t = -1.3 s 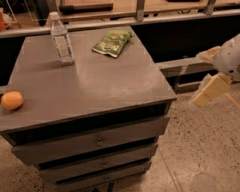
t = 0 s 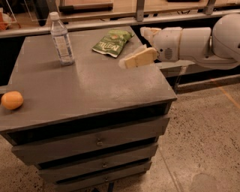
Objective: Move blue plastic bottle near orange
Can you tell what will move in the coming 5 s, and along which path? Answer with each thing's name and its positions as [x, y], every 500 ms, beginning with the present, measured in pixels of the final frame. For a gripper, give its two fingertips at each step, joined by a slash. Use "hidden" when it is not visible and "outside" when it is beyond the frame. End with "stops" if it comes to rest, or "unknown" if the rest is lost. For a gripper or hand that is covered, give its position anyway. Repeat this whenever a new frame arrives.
robot gripper: [120, 65]/[141, 30] [106, 64]/[129, 29] [99, 64]/[124, 30] [90, 63]/[117, 31] [81, 61]/[107, 30] [74, 60]/[97, 31] [67, 60]/[88, 32] [61, 60]/[81, 34] [56, 60]/[76, 34] [55, 56]/[71, 35] [54, 53]/[66, 36]

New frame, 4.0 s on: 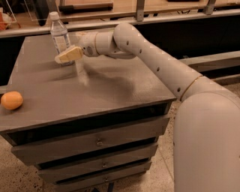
clear plastic bottle with blue label: [62, 41] [62, 41] [61, 41] [61, 41] [59, 41] [57, 41] [56, 42] [54, 45] [49, 52] [43, 58] [37, 64]
robot gripper: [56, 60]/[76, 34] [55, 56]/[71, 35] [54, 53]/[66, 36] [52, 51]/[63, 37] [50, 53]/[61, 38] [49, 56]/[60, 38] [47, 56]/[59, 39] [45, 60]/[56, 42] [41, 68]/[52, 49] [36, 74]/[46, 54] [30, 81]/[40, 60]

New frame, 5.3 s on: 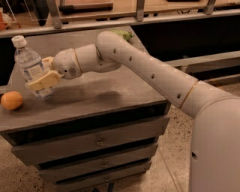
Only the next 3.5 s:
clear plastic bottle with blue label: [33, 69] [30, 72] [29, 73] [27, 72] [26, 73] [24, 73] stops
robot gripper: [27, 86]/[36, 65] [24, 88]/[33, 68] [22, 88]/[32, 68] [21, 88]/[31, 68] [25, 91]/[29, 64] [30, 97]/[27, 59] [31, 98]/[26, 57] [41, 93]/[38, 51]

